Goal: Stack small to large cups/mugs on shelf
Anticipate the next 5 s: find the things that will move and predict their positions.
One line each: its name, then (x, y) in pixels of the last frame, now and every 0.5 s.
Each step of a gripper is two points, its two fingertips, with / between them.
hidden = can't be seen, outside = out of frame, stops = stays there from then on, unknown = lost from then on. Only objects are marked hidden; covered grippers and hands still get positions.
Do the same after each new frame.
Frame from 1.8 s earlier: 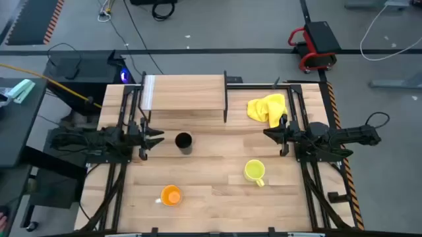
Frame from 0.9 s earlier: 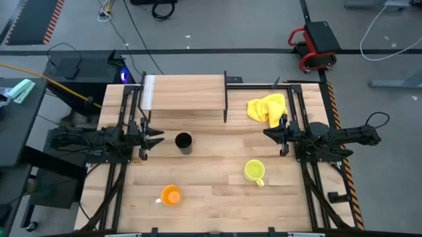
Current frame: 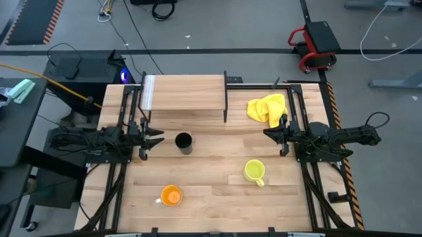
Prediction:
robot's left gripper: (164, 133)/(164, 139) (164, 133)/(164, 139) (164, 132)/(164, 138) (164, 133)/(164, 137) (164, 134)/(164, 137) (164, 133)/(163, 135) (143, 113)/(141, 116) (152, 113)/(150, 118) (156, 125)/(156, 128) (153, 138)/(155, 140) (155, 143)/(157, 145)
robot's right gripper: (263, 132)/(263, 130) (263, 132)/(263, 130) (263, 132)/(263, 130) (263, 132)/(263, 130) (270, 120)/(269, 120) (272, 112)/(271, 113) (293, 102)/(291, 101) (272, 110)/(271, 109) (270, 137)/(271, 136) (269, 154)/(271, 152) (265, 163)/(266, 162)

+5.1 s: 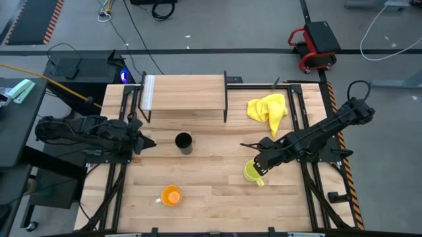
yellow-green mug: (255, 172) (255, 172) (255, 172) (253, 168) (245, 148) (236, 128) (224, 102) (215, 92) (212, 93) (213, 92) (215, 91)
robot's left gripper: (155, 143)/(157, 145) (155, 143)/(157, 145) (155, 142)/(157, 145) (155, 141)/(157, 143) (155, 139)/(157, 141) (156, 136)/(157, 138) (155, 135)/(157, 137) (156, 129)/(158, 131) (172, 106)/(174, 107) (193, 94)/(194, 95) (203, 96)/(204, 96)
robot's right gripper: (264, 164)/(265, 163) (261, 166)/(263, 164) (261, 167)/(264, 164) (259, 165)/(261, 164) (253, 158)/(253, 157) (244, 123)/(244, 123) (230, 92)/(230, 91) (220, 85)/(220, 85) (218, 86)/(218, 86) (220, 86)/(221, 86) (224, 85)/(225, 85)

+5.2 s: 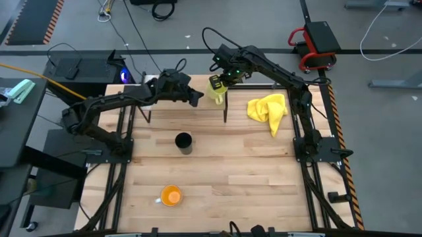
robot's right gripper: (224, 85)/(224, 85) (223, 86)/(224, 86) (222, 87)/(222, 87) (221, 87)/(222, 87) (219, 87)/(222, 86) (218, 87)/(221, 86) (217, 87)/(222, 85) (221, 79)/(225, 77) (234, 81)/(235, 80) (228, 91)/(228, 91) (219, 99)/(219, 99)

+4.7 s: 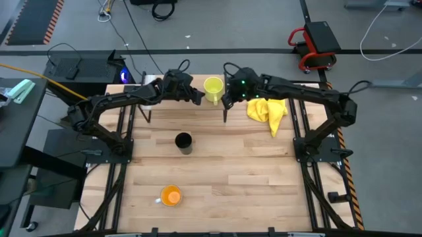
robot's left gripper: (205, 93)/(205, 94) (205, 91)/(205, 91) (205, 91)/(205, 92) (196, 95)/(197, 95) (176, 114)/(176, 115) (155, 138)/(155, 138) (142, 154)/(142, 154) (152, 182)/(152, 183) (160, 188)/(161, 188) stops
robot's right gripper: (223, 96)/(223, 96) (217, 99)/(217, 99) (217, 100)/(217, 100) (229, 99)/(229, 98) (248, 108)/(249, 107) (254, 127)/(255, 126) (255, 153)/(255, 152) (235, 176)/(235, 176) (206, 200)/(206, 200) (187, 205)/(187, 205) (178, 202)/(178, 202)

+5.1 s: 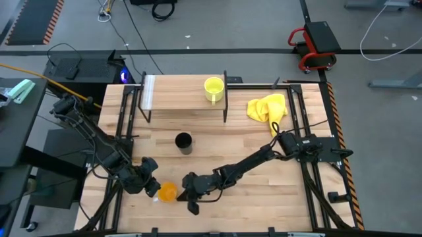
white mug with orange interior: (167, 192) (163, 187) (162, 186) (162, 186) (162, 187) (163, 187) (163, 187) (163, 187) (163, 186) (165, 185) (167, 182)
robot's left gripper: (160, 189)/(160, 189) (162, 186)/(162, 187) (158, 186)/(159, 186) (151, 179)/(151, 179) (151, 176)/(151, 176) (156, 177)/(158, 179) (155, 176)/(159, 179) (156, 177)/(160, 180) (159, 175)/(161, 177) stops
robot's right gripper: (177, 199)/(177, 199) (173, 187)/(173, 187) (175, 193)/(175, 193) (178, 197)/(178, 197) (190, 185)/(190, 185) (192, 188)/(192, 188) stops

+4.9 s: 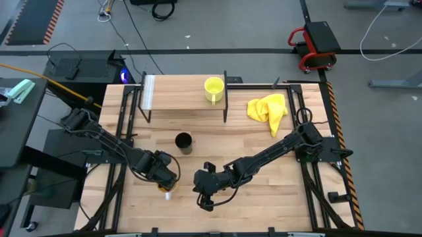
white mug with orange interior: (167, 184) (166, 173) (166, 163) (168, 139) (171, 112) (178, 89) (184, 81) (182, 84) stops
robot's left gripper: (161, 177)/(162, 178) (161, 179)/(161, 180) (161, 159)/(162, 159) (169, 127)/(170, 128) (163, 100)/(164, 100) (169, 88)/(169, 88) (176, 76)/(177, 76) (176, 78)/(176, 78) stops
robot's right gripper: (193, 191)/(193, 191) (196, 190)/(196, 189) (204, 176)/(204, 176) (213, 170)/(213, 169) (214, 167)/(214, 167) (210, 152)/(210, 152) (210, 153)/(210, 152) (210, 153)/(210, 153) stops

